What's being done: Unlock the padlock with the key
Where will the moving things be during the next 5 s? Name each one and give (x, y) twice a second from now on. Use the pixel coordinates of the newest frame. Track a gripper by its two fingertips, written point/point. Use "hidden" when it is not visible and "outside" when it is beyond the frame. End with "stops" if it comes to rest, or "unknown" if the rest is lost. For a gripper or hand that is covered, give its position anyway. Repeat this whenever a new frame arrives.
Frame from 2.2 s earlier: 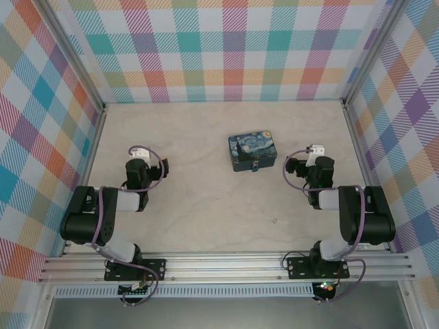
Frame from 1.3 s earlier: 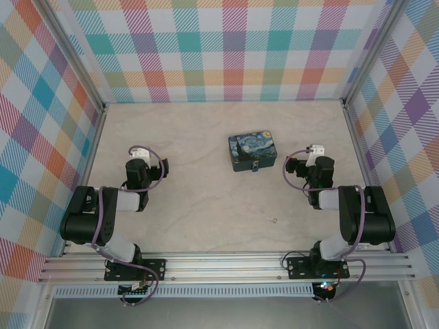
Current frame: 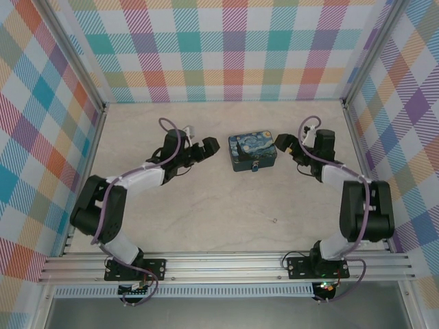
Starry Night tin box: (252, 151) (252, 151) (245, 156) (230, 170) (224, 175) stops
small blue padlock: (255, 167) (254, 167) (246, 172) (231, 188) (225, 193) stops
robot's left gripper: (202, 154)/(218, 145) (224, 155)/(238, 145) (225, 158)/(241, 149) (205, 173)/(223, 166) (191, 168)/(209, 159) (166, 149)/(188, 143) (153, 153)/(176, 146) stops
robot's right gripper: (276, 140)/(288, 150) (267, 137)/(278, 146) (255, 143)/(267, 150) (236, 166)/(249, 170) (240, 170)/(257, 175) (257, 175)/(278, 178) (267, 206)/(281, 209) (270, 220)/(279, 222) (272, 222)/(279, 224) (275, 222)/(276, 222) (269, 214)/(270, 214)

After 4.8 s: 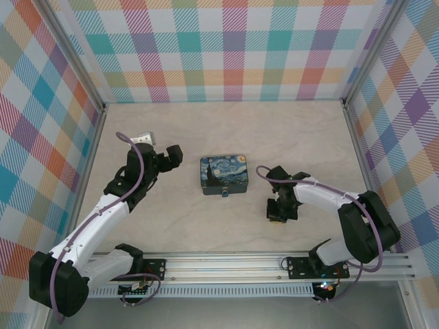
small key on a ring: hidden hidden (242, 168) (236, 162) hidden (234, 160) (231, 156) (229, 155) (229, 156) (229, 158) (233, 161)
robot's left gripper: (152, 155)/(175, 149) (167, 152)/(187, 149) (217, 153)/(228, 157) (229, 155)/(237, 159) (234, 156)/(236, 157) (229, 152)/(229, 152) (229, 151)/(230, 151) (230, 152)/(230, 152) (229, 150)/(230, 150) (229, 149)/(230, 151) (206, 146)/(222, 156)
robot's right gripper: (274, 221)/(274, 221) (259, 194)/(259, 194) (242, 165)/(242, 165) (238, 164)/(238, 164) (236, 164)/(236, 164) (237, 165)/(242, 165) (234, 161)/(236, 153) (231, 160)/(231, 156) (229, 161)/(229, 158) (230, 159)/(230, 159) (238, 163)/(239, 163)

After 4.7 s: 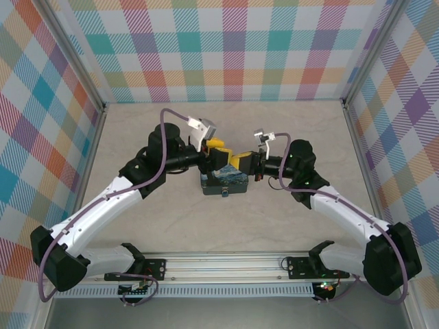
Starry Night tin box: (224, 175) (224, 175) (224, 175) (224, 172) (225, 169) (225, 166) stops
small key on a ring: (230, 158) (235, 163) (240, 168) (240, 170) (240, 170) (239, 171) (234, 168) (228, 166) stops
robot's left gripper: (224, 145)/(232, 153) (199, 166)/(216, 173) (203, 197)/(219, 196) (210, 194)/(225, 191) (204, 176)/(219, 174) (204, 179)/(218, 179) (207, 178)/(220, 178) (209, 180)/(221, 180) (211, 181)/(222, 181) (214, 181)/(223, 181) (218, 182)/(225, 182)
robot's right gripper: (231, 160)/(231, 160) (243, 167)/(243, 167) (242, 170)/(242, 170) (243, 167)/(244, 167) (245, 170)/(245, 170) (243, 171)/(243, 171) (232, 170)/(233, 170) (228, 167)/(228, 167) stops

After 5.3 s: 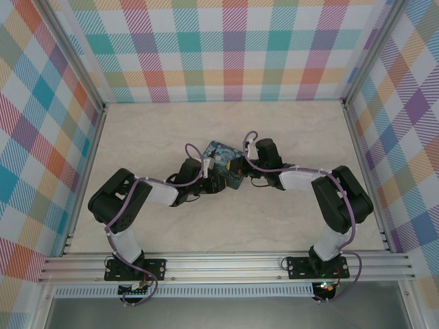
small key on a ring: (226, 165) (226, 165) (226, 165) (234, 172) (238, 188) (236, 188) (234, 184) (234, 182) stops
robot's left gripper: (220, 183)/(226, 183) (219, 182)/(225, 180) (220, 180)/(224, 179) (220, 179)/(223, 178) (225, 176)/(228, 175) (226, 178)/(230, 176) stops
robot's right gripper: (228, 167)/(228, 167) (228, 167)/(228, 167) (228, 167)/(228, 167) (234, 168)/(235, 168) (238, 192)/(239, 192) (239, 191)/(239, 191) (236, 187)/(236, 187) stops

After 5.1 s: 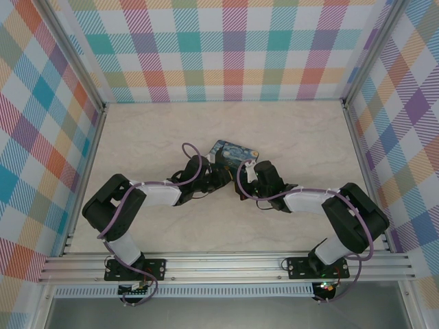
small blue padlock: hidden (227, 168) (226, 167) (226, 166) (228, 164) (228, 165) hidden (226, 183) stops
robot's left gripper: (228, 179)/(231, 178) (228, 178)/(231, 176) (228, 176)/(231, 173) (227, 175)/(230, 173) (229, 175)/(232, 172) (229, 175)/(233, 172) (225, 183)/(234, 176) (215, 187)/(224, 178) (219, 186)/(224, 179) (224, 187)/(227, 181) (226, 184)/(228, 180)

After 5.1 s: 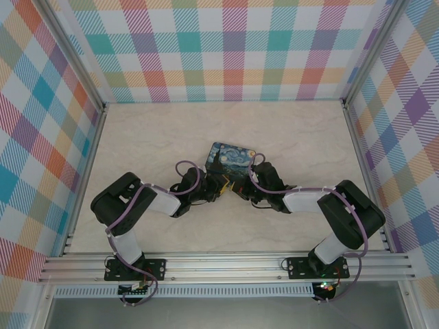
small blue padlock: (226, 183) (226, 182) (226, 182) (226, 182) (226, 182) (227, 182) (227, 181) (228, 179) (227, 178) (227, 175) (226, 173)
robot's right gripper: (231, 188)/(232, 189) (233, 185)/(237, 188) (241, 175)/(254, 179) (261, 173)/(281, 176) (246, 184)/(268, 177) (234, 200)/(246, 181) (234, 195)/(241, 182) (232, 192)/(237, 182) (231, 185)/(234, 180) (232, 182)/(232, 181) (231, 179)/(232, 178)

